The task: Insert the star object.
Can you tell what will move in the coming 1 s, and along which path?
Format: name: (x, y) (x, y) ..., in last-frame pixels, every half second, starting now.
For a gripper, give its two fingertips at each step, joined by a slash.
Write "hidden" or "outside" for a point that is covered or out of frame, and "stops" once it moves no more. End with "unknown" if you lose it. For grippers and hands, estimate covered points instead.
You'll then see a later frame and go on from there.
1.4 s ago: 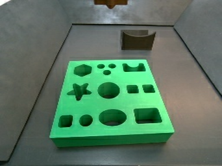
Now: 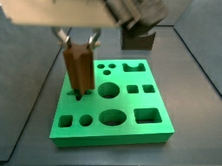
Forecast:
brown star-shaped peg: (80, 69) (74, 76) (73, 82)
robot gripper: (70, 55)/(89, 55) (64, 63)/(83, 63) (63, 69)/(82, 69)

